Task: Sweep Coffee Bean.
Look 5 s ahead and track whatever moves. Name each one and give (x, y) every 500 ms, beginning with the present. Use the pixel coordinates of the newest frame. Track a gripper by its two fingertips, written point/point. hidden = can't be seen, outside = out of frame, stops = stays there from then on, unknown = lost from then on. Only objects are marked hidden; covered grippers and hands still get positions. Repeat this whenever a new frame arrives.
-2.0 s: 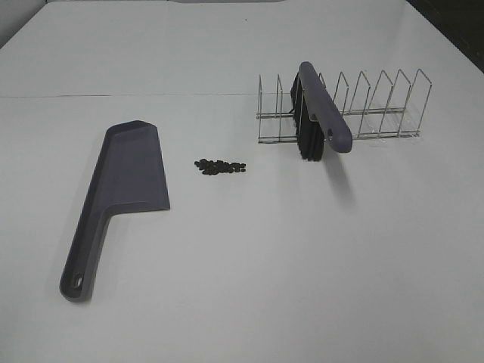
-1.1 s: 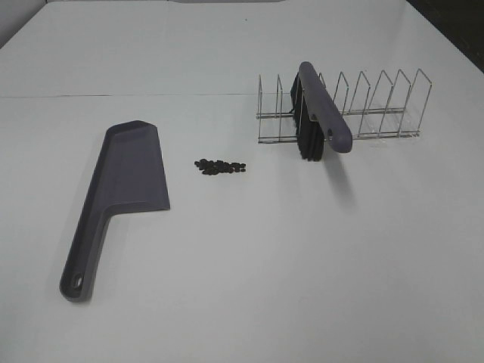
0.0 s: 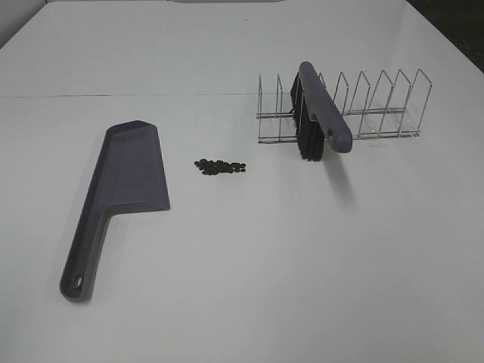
left gripper: outside outside outside outside outside outside outside outside (11, 209)/(74, 191) (41, 224)/(108, 207) (35, 226)/(103, 211)

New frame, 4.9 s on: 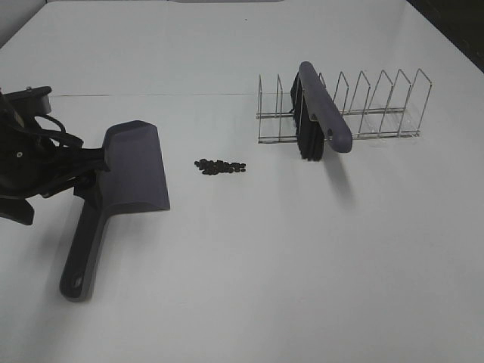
dark gray dustpan: (119, 193) (119, 193) (119, 193) (119, 193) (119, 193) (119, 193) (114, 192) (108, 183) (102, 172) (96, 163) (97, 162)
left gripper: (31, 224)/(100, 209) (47, 231)/(112, 217) (56, 245)/(119, 231) (61, 245)/(123, 233) (55, 248)/(116, 240) (55, 248)/(106, 242) (64, 243)/(97, 243) (59, 233)/(89, 234) (51, 222)/(81, 224) (43, 212)/(74, 215) (44, 212)/(75, 214)

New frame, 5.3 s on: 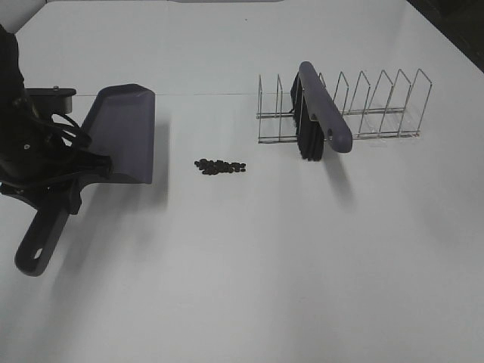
gray hand brush with black bristles: (318, 113) (318, 113) (317, 113) (316, 113) (316, 113) (318, 113) (321, 108) (329, 79) (356, 38) (392, 25) (405, 104)
right gripper: outside (345, 19)/(407, 20) (322, 53)/(377, 52) (299, 90)/(345, 87) (293, 108)/(331, 103) (302, 109)/(331, 104) (310, 108)/(335, 102) (319, 77)/(348, 68) (342, 36)/(374, 25) (379, 20)/(415, 8) (393, 100)/(428, 90)

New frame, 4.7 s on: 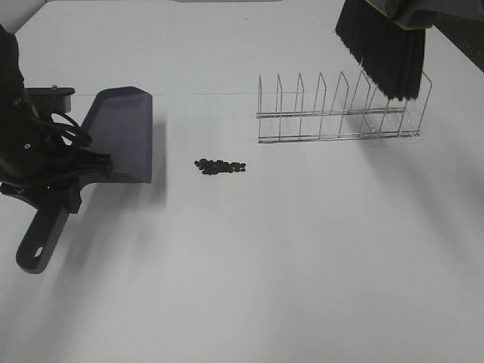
dark gray dustpan: (95, 162) (96, 158) (99, 159) (101, 163) (108, 172) (123, 176) (125, 180) (123, 187) (121, 193) stops
gray hand brush with black bristles: (405, 26) (405, 144) (393, 164) (370, 174) (335, 177) (315, 185) (291, 192) (266, 190) (234, 178) (204, 165) (170, 151)
pile of coffee beans: (219, 166) (219, 166) (219, 166) (219, 166) (219, 166) (219, 166) (219, 166) (217, 167) (207, 168) (182, 171) (144, 182)
left gripper: (44, 211)/(75, 213) (44, 207)/(75, 209) (47, 207)/(78, 210) (48, 211)/(80, 213) (54, 214)/(85, 218) (69, 213)/(98, 219) (69, 217)/(97, 224) (65, 225)/(93, 234) (61, 234)/(90, 244) stops
right gripper: (393, 19)/(430, 8) (393, 141)/(427, 131) (379, 163)/(410, 154) (353, 175)/(381, 166) (314, 179)/(340, 170) (294, 184)/(320, 176) (271, 192)/(296, 183) (246, 193)/(271, 184) (215, 184)/(239, 175) (191, 171)/(216, 162) (162, 152)/(189, 145)

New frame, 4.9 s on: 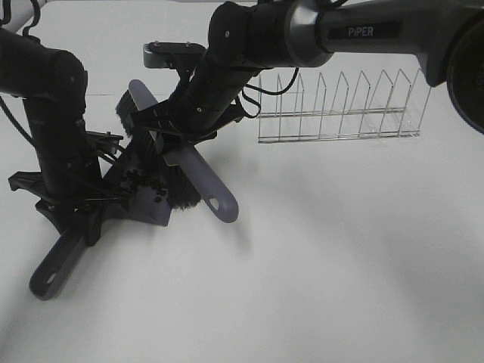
gray hand brush with black bristles: (171, 154) (165, 137) (160, 119) (207, 70) (274, 22) (341, 12) (389, 79) (390, 144) (362, 163) (349, 140) (345, 123)
left gripper: (63, 236)/(92, 246) (63, 236)/(92, 246) (63, 236)/(92, 246) (63, 236)/(92, 246) (64, 237)/(93, 246) (67, 239)/(97, 245) (70, 240)/(100, 245) (73, 238)/(103, 244) stops
right gripper: (163, 154)/(190, 147) (156, 140)/(185, 133) (151, 124)/(181, 114) (197, 71)/(228, 61) (236, 30)/(268, 19) (350, 13)/(386, 0) (379, 77)/(416, 67) (374, 140)/(409, 132) (347, 159)/(378, 154) (337, 138)/(365, 134) (335, 122)/(362, 117)

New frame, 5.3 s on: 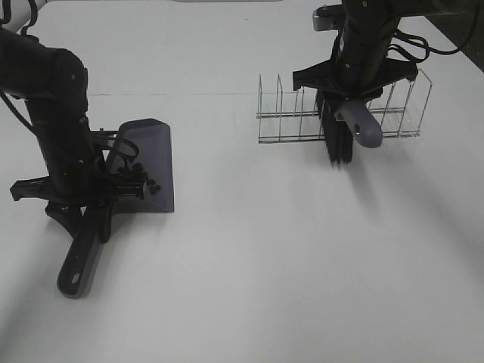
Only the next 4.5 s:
dark gray dustpan: (123, 190) (124, 189) (130, 182) (146, 166) (161, 149) (174, 163) (187, 176) (191, 180) stops
gray hand brush with black bristles: (343, 114) (341, 120) stops
pile of coffee beans: (138, 178) (138, 177) (144, 171) (156, 155) (169, 140) (182, 153) (195, 167) (198, 171) stops
left gripper: (74, 237)/(104, 242) (75, 237)/(105, 242) (83, 232)/(113, 235) (101, 218)/(131, 220) (119, 204)/(148, 205) (131, 214)/(164, 213) (143, 224)/(180, 221) (124, 197)/(178, 195) (53, 120)/(111, 117) outside
right gripper: (334, 113)/(360, 109) (327, 112)/(362, 109) (332, 94)/(374, 92) (353, 53)/(400, 49) (374, 11)/(427, 6) (377, 12)/(432, 7) (380, 14)/(437, 9) (380, 15)/(439, 9) (378, 21)/(439, 11) outside

